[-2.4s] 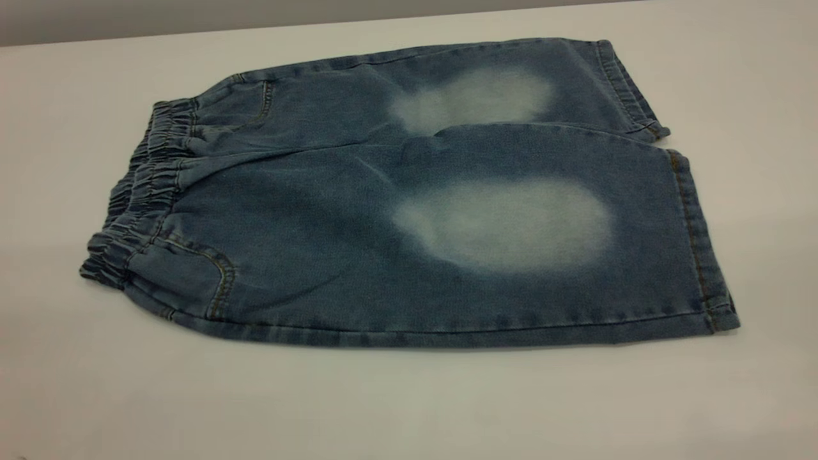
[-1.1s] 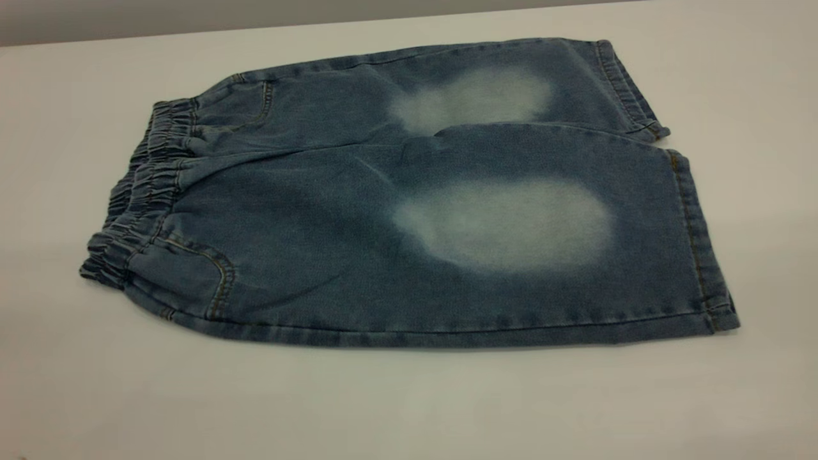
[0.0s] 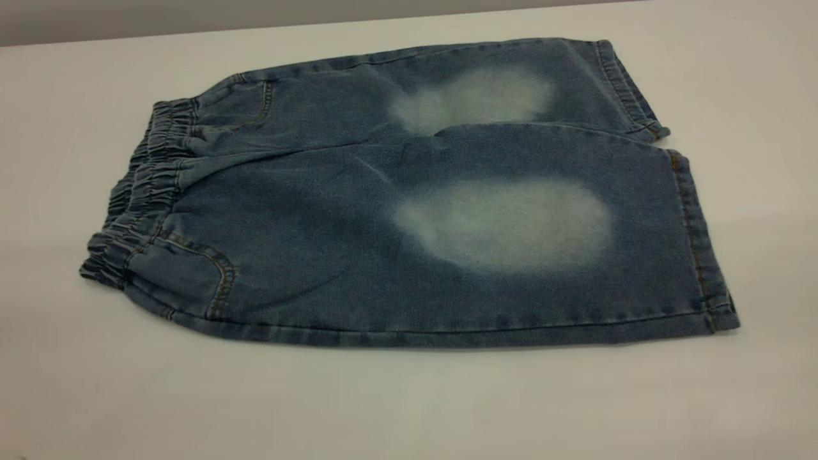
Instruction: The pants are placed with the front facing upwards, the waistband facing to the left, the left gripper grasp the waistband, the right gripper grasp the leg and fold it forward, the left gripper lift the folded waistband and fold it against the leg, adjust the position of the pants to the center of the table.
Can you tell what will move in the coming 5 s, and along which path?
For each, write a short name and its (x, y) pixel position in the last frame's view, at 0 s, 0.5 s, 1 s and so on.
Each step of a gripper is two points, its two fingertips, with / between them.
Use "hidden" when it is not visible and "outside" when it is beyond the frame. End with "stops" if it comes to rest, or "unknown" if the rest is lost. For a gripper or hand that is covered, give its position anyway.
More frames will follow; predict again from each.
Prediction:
left gripper: outside outside outside outside (49, 138)/(4, 167) (80, 183)/(23, 212) (112, 227)/(42, 257) (108, 257)/(32, 287) (109, 276)/(35, 301) (118, 258)/(47, 283) (122, 239)/(51, 265)

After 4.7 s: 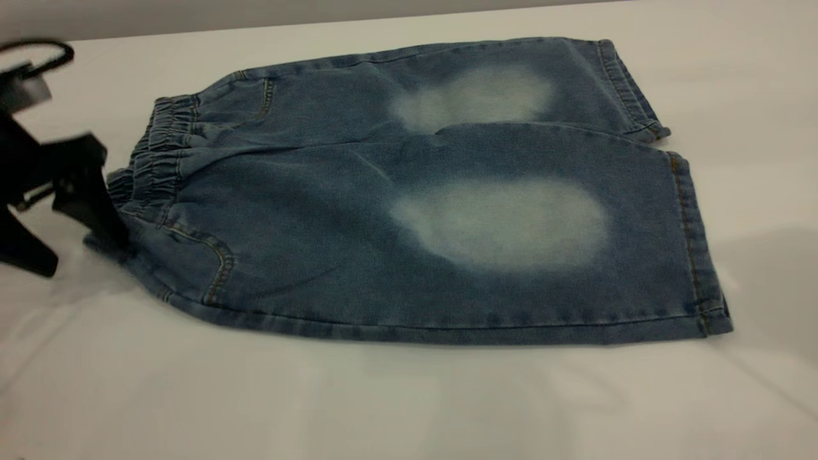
left gripper: (123, 243)/(52, 270) (121, 237)/(51, 263) (119, 232)/(49, 256) (122, 236)/(56, 257) (122, 245)/(69, 263) (114, 250)/(86, 264) (109, 250)/(94, 261) (99, 205)/(88, 214) (95, 179)/(83, 189) stops
right gripper: outside outside outside outside outside outside outside (748, 92)/(817, 118) (722, 150)/(794, 174) (682, 240)/(756, 263) (647, 322)/(722, 344)

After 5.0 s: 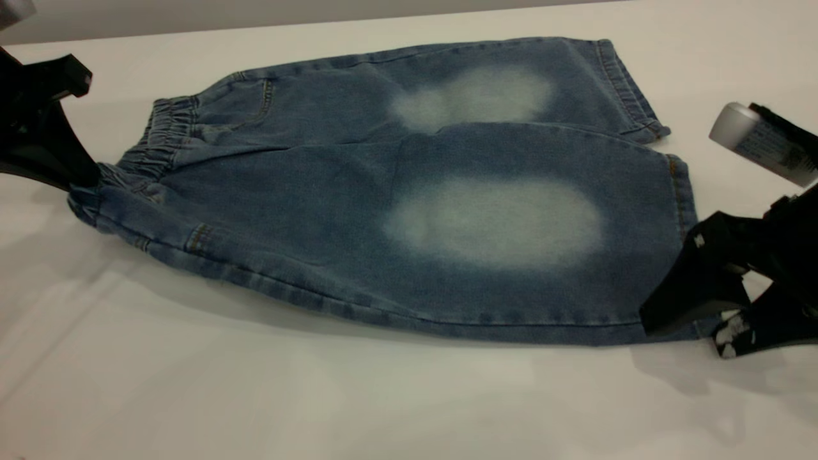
blue denim pants: (418, 189) (418, 189) (418, 189) (418, 189) (417, 185) (409, 170) (393, 138) (382, 112) (378, 98) (375, 90) (372, 82)
left gripper: (95, 179)/(83, 189) (95, 179)/(83, 189) (103, 173)/(92, 184) (105, 172)/(93, 183) (106, 174)/(94, 184) (110, 169)/(99, 179) (106, 108)/(95, 118) (99, 62)/(89, 73) (108, 44)/(98, 54) (128, 34)/(118, 44) (147, 24)/(138, 35)
right gripper: (645, 323)/(721, 345) (657, 307)/(731, 329) (638, 288)/(709, 313) (640, 304)/(690, 325) (652, 286)/(667, 297) (661, 208)/(671, 219) (654, 102)/(664, 113) (625, 49)/(634, 58) (599, 35)/(608, 43) (581, 23)/(590, 31) (564, 11)/(573, 19)

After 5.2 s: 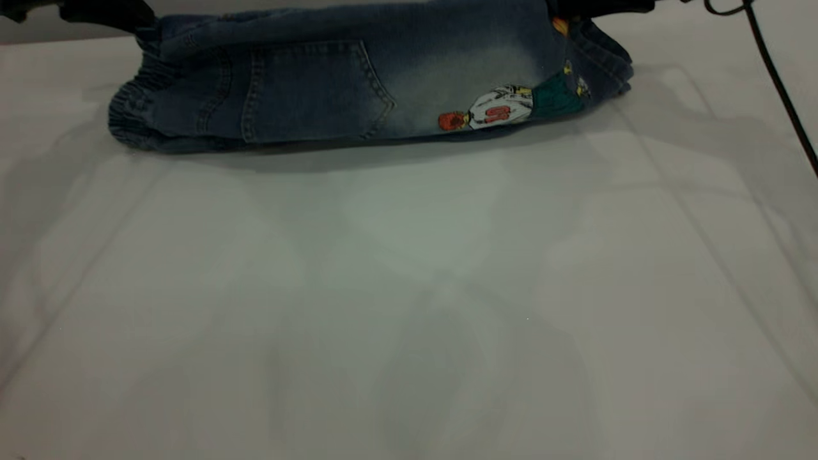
left gripper: (155, 20)/(146, 31) (166, 15)/(157, 26) (169, 25)/(160, 34) (170, 40)/(161, 49) (170, 41)/(147, 51) (143, 17)/(101, 19) (124, 29)/(79, 32) (138, 55)/(96, 65) (157, 77)/(117, 87) (166, 92)/(125, 99) (173, 88)/(138, 96)

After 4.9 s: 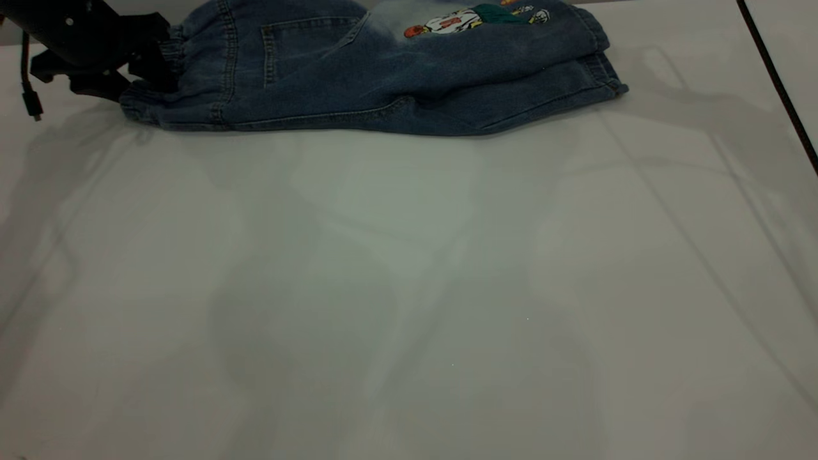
blue denim pants: (367, 65) (374, 64) (380, 64) (369, 73) (358, 83) (357, 89) (369, 89) (387, 91) (402, 94) stops
left gripper: (173, 88)/(132, 97) (175, 86)/(157, 91) (153, 45)/(142, 49) outside outside outside outside (403, 0)/(392, 0) (439, 17)/(429, 19) outside outside
right gripper: outside outside outside outside outside (358, 107)/(410, 103) (405, 42)/(460, 38) (508, 31)/(562, 32) (584, 26)/(637, 36) (606, 17)/(658, 27) (608, 2)/(659, 7)

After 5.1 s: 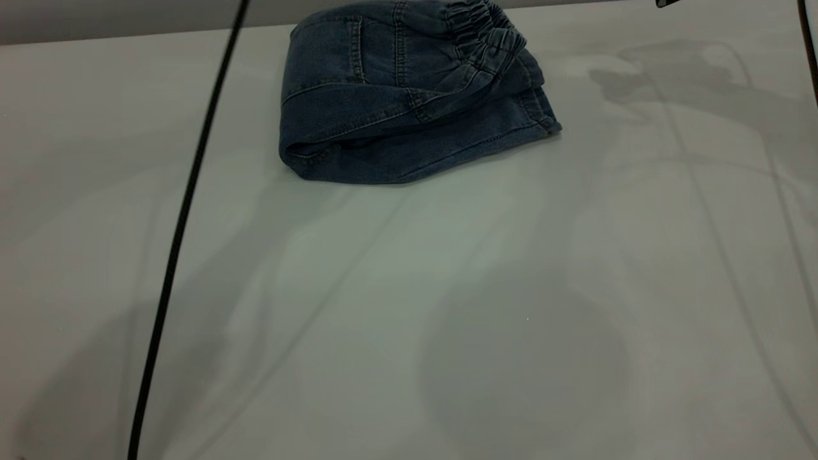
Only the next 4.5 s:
blue denim pants: (408, 92) (409, 93) (410, 93) (418, 124) (422, 140) (423, 149) stops
left gripper: outside outside (412, 98)/(401, 101) (417, 132)/(406, 134) (414, 92)/(404, 94) (410, 33)/(400, 34) outside outside outside outside

